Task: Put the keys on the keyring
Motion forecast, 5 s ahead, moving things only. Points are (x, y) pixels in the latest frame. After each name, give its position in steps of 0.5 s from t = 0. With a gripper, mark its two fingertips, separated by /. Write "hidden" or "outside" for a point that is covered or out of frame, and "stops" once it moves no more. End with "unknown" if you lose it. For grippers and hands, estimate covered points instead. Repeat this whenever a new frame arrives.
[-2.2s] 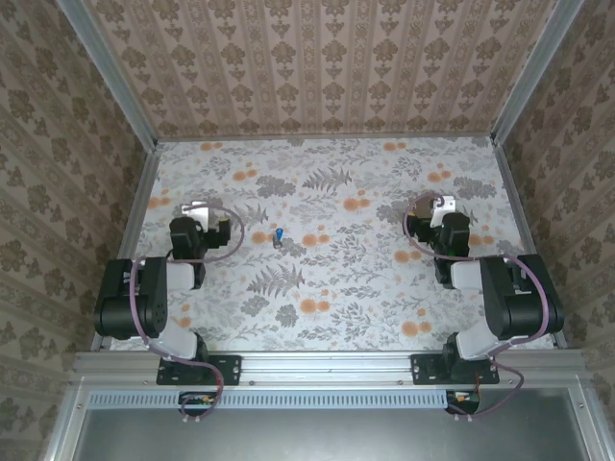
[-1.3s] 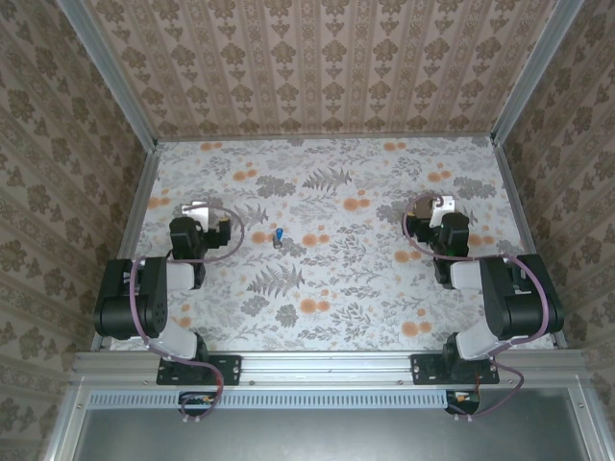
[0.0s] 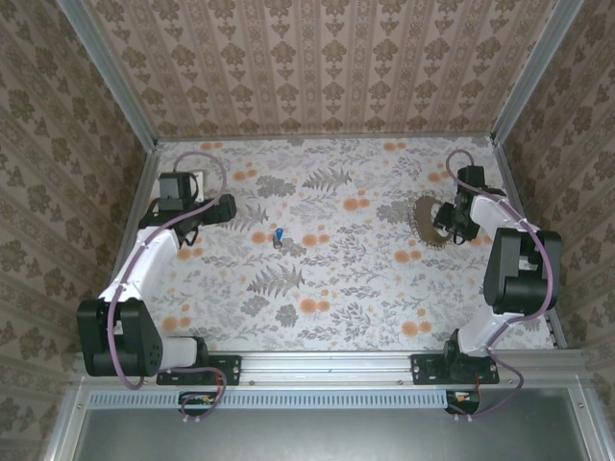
metal plate with keyrings: (433, 221) (433, 221) (430, 221) (403, 230) (358, 253) (349, 253) (349, 253) (351, 253) (348, 263) (343, 271) (342, 273)
robot's left gripper: (196, 209)/(229, 205) (199, 214)/(232, 212) (197, 212)/(232, 213) (199, 213)/(234, 215) (205, 213)/(240, 217) (244, 219)/(274, 236) (254, 225)/(282, 244) (253, 222)/(281, 241) (257, 222)/(284, 242) (271, 229)/(294, 243) (292, 245)/(311, 253)
robot's right gripper: (441, 226)/(458, 233) (412, 215)/(428, 219) (405, 216)/(421, 219) (369, 230)/(384, 230) (336, 260)/(350, 255) (372, 239)/(385, 236) (364, 244)/(374, 237) (365, 244)/(373, 239) (358, 251)/(362, 245) (345, 238)/(351, 227) (372, 258)/(385, 261)

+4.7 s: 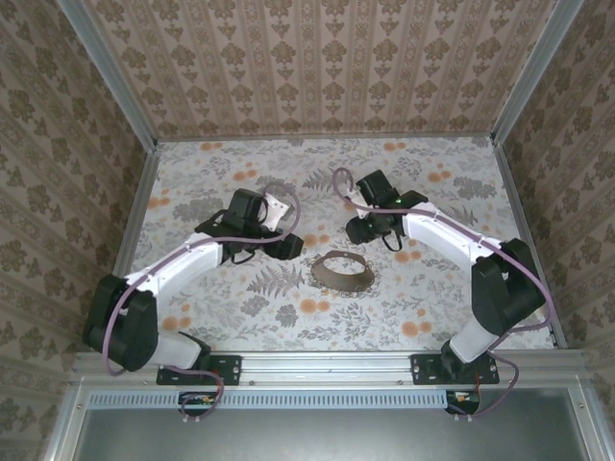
metal plate with keyrings: (342, 273) (342, 273) (342, 273) (344, 274) (344, 274) (323, 269) (313, 269) (312, 270) (310, 266) (307, 259) (305, 258)
robot's left gripper: (281, 235)/(301, 246) (293, 242)/(311, 250) (287, 242)/(305, 250) (286, 242)/(303, 248) (283, 240)/(300, 246) (268, 229)/(286, 235) (270, 236)/(288, 251) (299, 265)/(310, 279) (308, 260)/(308, 261) (302, 251)/(302, 251) (297, 257)/(297, 257)
robot's right gripper: (353, 234)/(364, 229) (374, 259)/(384, 264) (364, 256)/(374, 262) (371, 262)/(377, 265) (372, 265)/(374, 266) (346, 245)/(346, 245) (326, 234)/(326, 234) (318, 242)/(319, 242) (321, 239)/(322, 238) (332, 236)/(337, 231) (328, 237)/(332, 238)

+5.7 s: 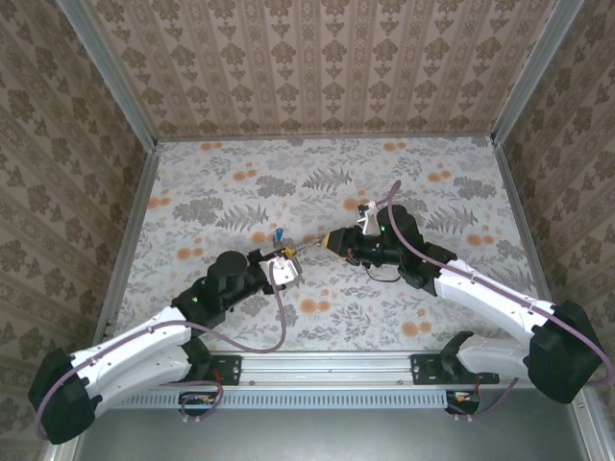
metal plate with keyrings: (301, 257) (300, 255) (300, 255) (302, 254) (305, 254) (308, 255) (309, 255) (307, 255) (305, 257) (313, 264) (327, 279)
robot's left gripper: (294, 253)/(294, 254) (293, 250)/(294, 250) (293, 249)/(293, 249) (297, 252)/(297, 252) (304, 251)/(304, 252) (308, 250)/(308, 250) (311, 251)/(311, 251) (308, 248)/(308, 248) (295, 248)/(295, 249) (289, 248)/(299, 265) (294, 268)/(298, 282)
robot's right gripper: (323, 243)/(327, 246) (319, 241)/(323, 244) (318, 238)/(323, 242) (321, 237)/(325, 240) (326, 236)/(332, 239) (331, 234)/(336, 237) (330, 233)/(334, 235) (331, 231)/(331, 232) (321, 235)/(321, 235) (319, 242)/(319, 241) (322, 258)/(322, 257)

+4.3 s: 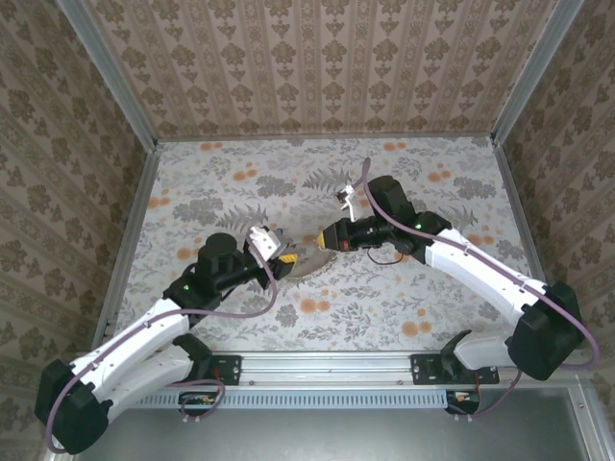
metal plate with keyrings: (307, 258) (321, 273) (319, 283) (309, 290) (306, 292) (308, 290) (303, 300) (309, 292) (311, 293) (313, 295) (316, 292)
robot's left gripper: (288, 245)/(296, 256) (292, 260)/(299, 283) (305, 265)/(307, 271) (306, 275)/(306, 279) (306, 274)/(307, 279) (306, 275)/(306, 275) (304, 280)/(304, 280) (307, 278)/(307, 279) (310, 279)/(310, 279) stops
robot's right gripper: (319, 241)/(320, 241) (323, 250)/(323, 250) (315, 268)/(315, 267) (312, 274)/(312, 273) (310, 272)/(310, 271) (310, 277)/(310, 270) (318, 289)/(316, 275) (313, 287)/(311, 271) (311, 279)/(311, 275) stops

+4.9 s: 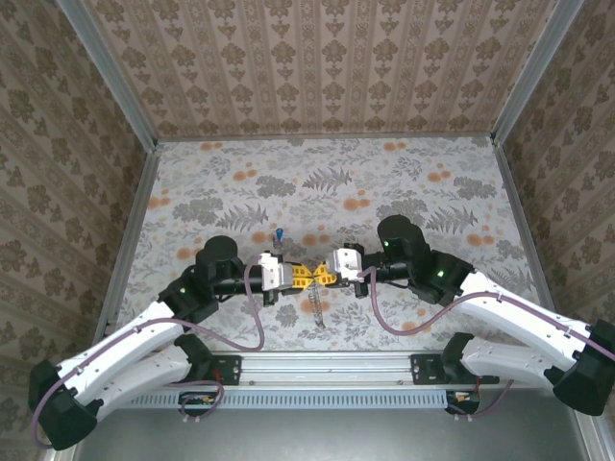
metal plate with keyrings: (315, 293) (320, 289) (318, 289) (315, 288) (286, 276) (225, 261) (221, 259) (215, 260) (233, 266) (251, 273) (261, 280)
key with blue tag: (278, 238) (278, 238) (278, 238) (278, 238) (278, 238) (278, 238) hidden hidden hidden (311, 266) (311, 266)
robot's left gripper: (312, 277)/(312, 280) (313, 274)/(313, 275) (312, 273)/(312, 273) (311, 272)/(311, 272) (279, 259)/(279, 259) (207, 245)/(207, 245) (200, 243)/(200, 243) (199, 244)/(199, 244) (211, 247)/(211, 247) (238, 255)/(238, 255) (253, 265)/(253, 265)
robot's right gripper: (315, 278)/(315, 277) (315, 278)/(315, 272) (318, 281)/(318, 271) (315, 273)/(315, 272) (317, 271)/(320, 255) (296, 228)/(305, 224) (270, 240)/(279, 237) (277, 240)/(284, 237) (315, 266)/(325, 262) (321, 269)/(328, 263) (313, 271)/(314, 260)

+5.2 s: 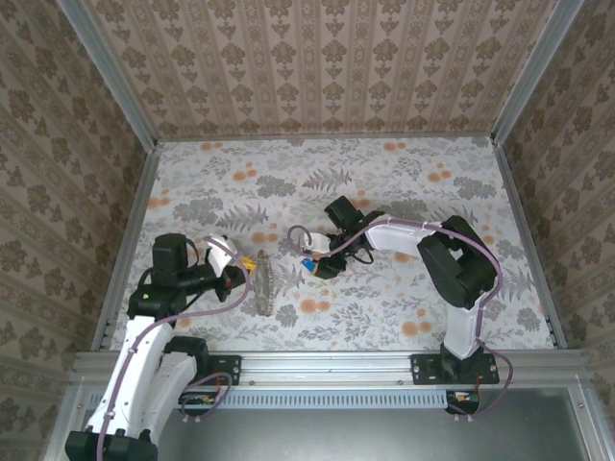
key with blue tag: (310, 266) (312, 266) (312, 267) (311, 268) (310, 269) (310, 278) (312, 283) (307, 303) (305, 302) stops
robot's right gripper: (315, 273)/(315, 261) (319, 272)/(323, 259) (319, 279)/(321, 268) (313, 273)/(315, 263) (313, 277)/(315, 270) (317, 278)/(317, 278) (317, 285)/(317, 284) (314, 301)/(313, 294) (317, 299)/(315, 287) (320, 304)/(316, 292) (318, 304)/(315, 292)

